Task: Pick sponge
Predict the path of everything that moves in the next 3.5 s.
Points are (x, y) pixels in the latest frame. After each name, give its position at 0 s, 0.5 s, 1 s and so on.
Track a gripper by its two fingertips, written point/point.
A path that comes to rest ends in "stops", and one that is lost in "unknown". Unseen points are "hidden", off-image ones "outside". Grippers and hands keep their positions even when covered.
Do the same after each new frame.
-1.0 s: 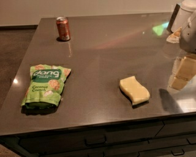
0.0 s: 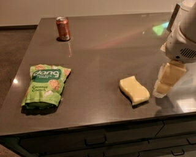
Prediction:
yellow sponge: (134, 91) (134, 91) (134, 91) (134, 91) (134, 91) (133, 88) (131, 82) (128, 72)
robot gripper: (158, 96)/(161, 70) (146, 103)/(150, 79) (137, 108)/(142, 85) (132, 109)/(137, 88) (132, 104)/(136, 88) (131, 98)/(134, 86) (129, 90)/(132, 79) (127, 80)/(130, 69)

